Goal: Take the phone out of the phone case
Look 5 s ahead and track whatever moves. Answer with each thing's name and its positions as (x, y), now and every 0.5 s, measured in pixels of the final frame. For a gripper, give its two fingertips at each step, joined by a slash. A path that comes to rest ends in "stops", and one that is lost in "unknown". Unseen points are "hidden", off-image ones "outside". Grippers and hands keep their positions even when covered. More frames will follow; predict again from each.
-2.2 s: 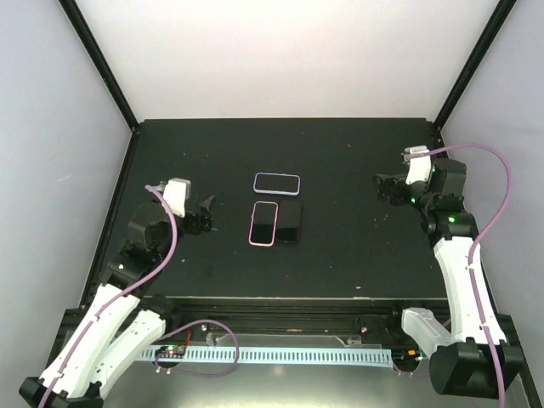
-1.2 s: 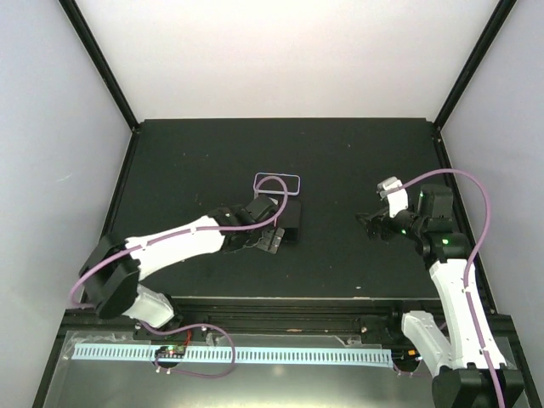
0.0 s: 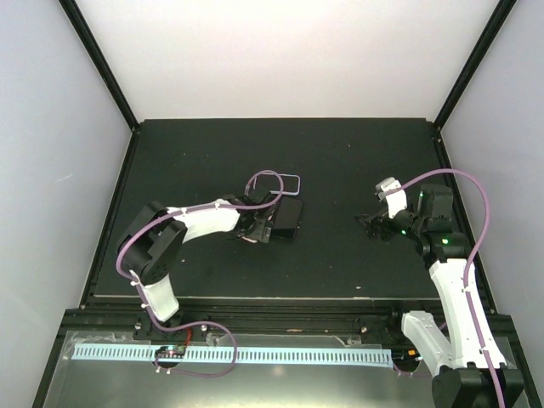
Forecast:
magenta phone: (287, 218) (287, 218) (287, 218) (287, 218) (290, 219) (298, 217) (305, 214) stops
black phone case: (287, 219) (287, 219) (287, 219) (287, 219) (290, 219) (298, 217) (305, 214) stops
left gripper: (272, 223)/(266, 241) (262, 211)/(255, 235) (231, 209)/(229, 234) (215, 205)/(218, 231) (210, 203)/(214, 229) (210, 203)/(215, 229) (211, 203)/(216, 229) (212, 204)/(216, 229) (213, 204)/(216, 229) (235, 208)/(233, 229) (272, 214)/(265, 229)
right gripper: (355, 217)/(370, 238) (354, 220)/(368, 238) (304, 215)/(314, 229) (269, 216)/(282, 228) (263, 222)/(277, 233) (276, 224)/(290, 235) (287, 222)/(300, 234) (290, 221)/(303, 231) (292, 221)/(305, 232) (298, 226)/(310, 238) (307, 234)/(317, 246)

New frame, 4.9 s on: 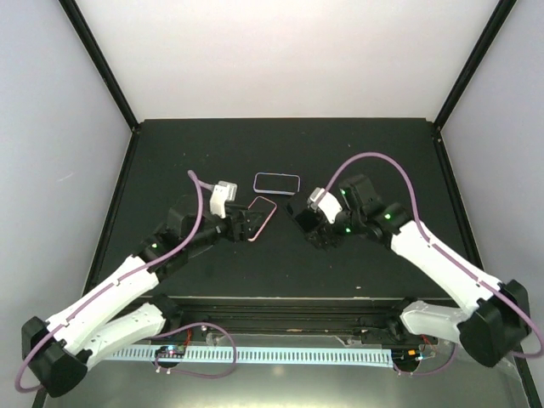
magenta phone: (305, 216) (309, 217) (311, 216) (310, 214) (292, 232) (278, 244) stops
black phone case: (305, 216) (309, 217) (311, 216) (310, 214) (292, 232) (278, 244) stops
left gripper: (265, 212)/(258, 229) (292, 215)/(286, 226) (307, 210)/(303, 219) (308, 208)/(303, 219) (288, 227)/(285, 233) (272, 239)/(270, 242) (266, 236)/(265, 239) (268, 236)/(267, 239) (270, 233)/(268, 236) stops
right gripper: (306, 233)/(317, 246) (308, 234)/(318, 247) (309, 230)/(318, 244) (305, 230)/(313, 244) (297, 239)/(301, 247) (289, 244)/(291, 248) (283, 241)/(285, 245) (282, 241)/(284, 244) (282, 241)/(284, 245) (285, 240)/(287, 249) (296, 241)/(298, 263)

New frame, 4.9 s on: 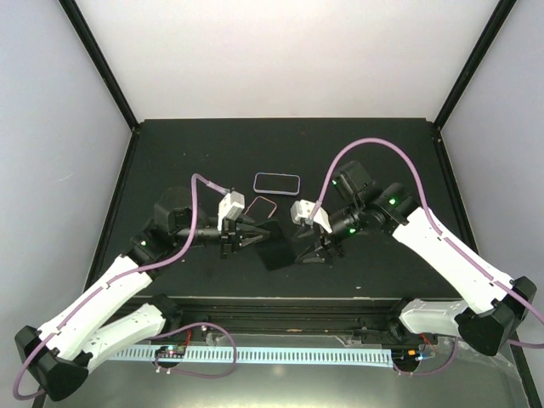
magenta phone: (275, 245) (278, 243) (282, 240) (284, 239) (282, 237) (280, 230) (280, 225) (280, 223) (282, 219) (288, 212) (321, 206)
black phone case: (275, 245) (278, 243) (282, 240) (284, 239) (282, 237) (280, 230) (280, 225) (280, 223) (282, 219) (288, 212) (321, 206)
left gripper: (270, 233)/(269, 236) (275, 230)/(273, 234) (277, 224)/(275, 229) (281, 223)/(280, 227) (281, 219)/(279, 223) (277, 213)/(275, 217) (277, 208)/(275, 212) (274, 206)/(272, 210) (275, 201)/(274, 205) (276, 190)/(275, 195) (284, 206)/(277, 223)
right gripper: (293, 238)/(296, 261) (303, 250)/(305, 267) (303, 254)/(305, 266) (305, 258)/(306, 266) (303, 256)/(305, 263) (300, 244)/(302, 252) (299, 229)/(303, 242) (299, 229)/(303, 237) (300, 223)/(304, 232) (305, 216)/(308, 224) (331, 213)/(331, 225)

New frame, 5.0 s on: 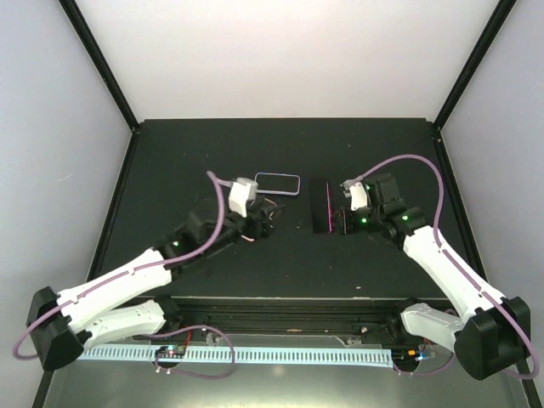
magenta phone: (321, 206) (326, 218) (334, 225) (337, 227) (337, 226) (337, 226) (336, 223) (331, 219) (324, 213) (299, 208) (280, 218)
black phone case: (321, 206) (327, 218) (335, 225) (338, 227) (339, 226) (339, 226) (340, 223) (339, 219) (340, 210) (357, 195) (391, 173)
left gripper: (284, 207)/(277, 223) (303, 235)/(296, 250) (323, 239)/(321, 251) (334, 239)/(335, 248) (337, 234)/(342, 239) (336, 232)/(341, 237) (331, 228)/(337, 233) (326, 222)/(332, 227) (317, 216)/(323, 221) (288, 221)/(294, 225) (266, 231)/(272, 235)
right gripper: (331, 213)/(332, 225) (334, 219)/(336, 232) (340, 227)/(341, 237) (343, 229)/(344, 239) (343, 228)/(345, 238) (343, 228)/(345, 238) (343, 224)/(344, 234) (340, 220)/(342, 231) (340, 214)/(341, 225) (357, 203)/(359, 214) (395, 176)/(398, 187)

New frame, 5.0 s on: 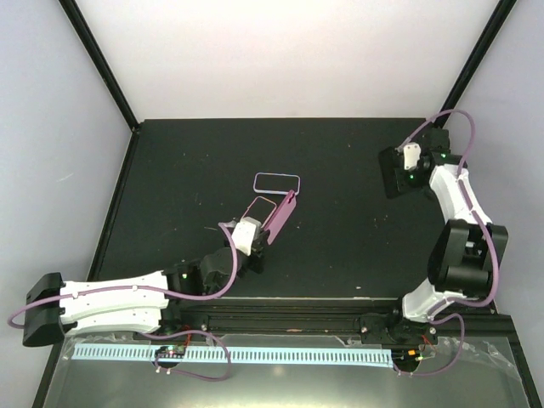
magenta phone: (280, 218) (280, 226) (283, 229) (304, 213) (318, 203) (311, 198) (295, 191) (302, 193) (308, 195) stops
black phone case: (391, 173) (391, 181) (391, 188) stops
phone in lavender case: (277, 184) (277, 184) (277, 184) (277, 184) (277, 184) (277, 184) (263, 180) stops
left gripper: (266, 230)/(272, 235) (267, 237)/(272, 241) (271, 239)/(277, 243) (295, 220)/(302, 224) (312, 211)/(319, 214) (305, 210)/(313, 212) (291, 203)/(300, 204) (296, 206)/(307, 206) (287, 201)/(301, 209) (282, 216)/(276, 234) (276, 218)/(268, 237)
right gripper: (395, 176)/(398, 187) (399, 176)/(402, 189) (397, 180)/(402, 194) (377, 195)/(384, 215) (375, 202)/(380, 226) (378, 198)/(382, 223) (378, 197)/(381, 221) (378, 197)/(381, 221) (378, 196)/(382, 220) (381, 146)/(391, 176) (369, 145)/(372, 154)

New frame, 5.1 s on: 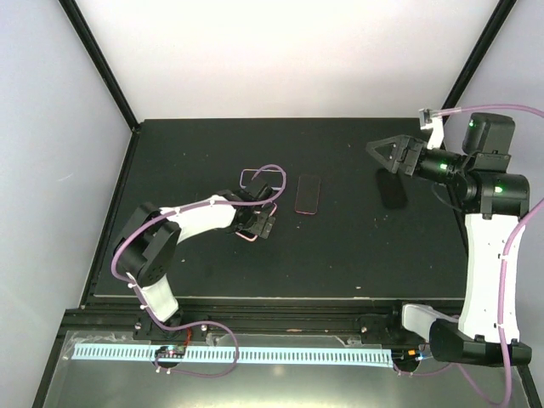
phone in pink case: (255, 218) (255, 218) (255, 218) (255, 218) (255, 218) (255, 218) (256, 220) (268, 209) (274, 198) (274, 189) (274, 181)
left gripper: (275, 218)/(266, 237) (275, 221)/(267, 239) (276, 221)/(268, 239) (277, 218)/(269, 235) (273, 212)/(270, 226) (261, 208)/(272, 216) (257, 208)/(272, 215) (268, 201)/(280, 209) (274, 191)/(282, 201) (274, 182)/(281, 192) (274, 173)/(279, 184)
right gripper: (366, 145)/(367, 150) (368, 148)/(369, 153) (368, 140)/(368, 144) (365, 158)/(369, 166) (359, 195)/(371, 211) (355, 209)/(371, 230) (354, 214)/(371, 237) (351, 210)/(369, 231) (335, 203)/(351, 223) (315, 196)/(328, 215) (294, 189)/(305, 207)

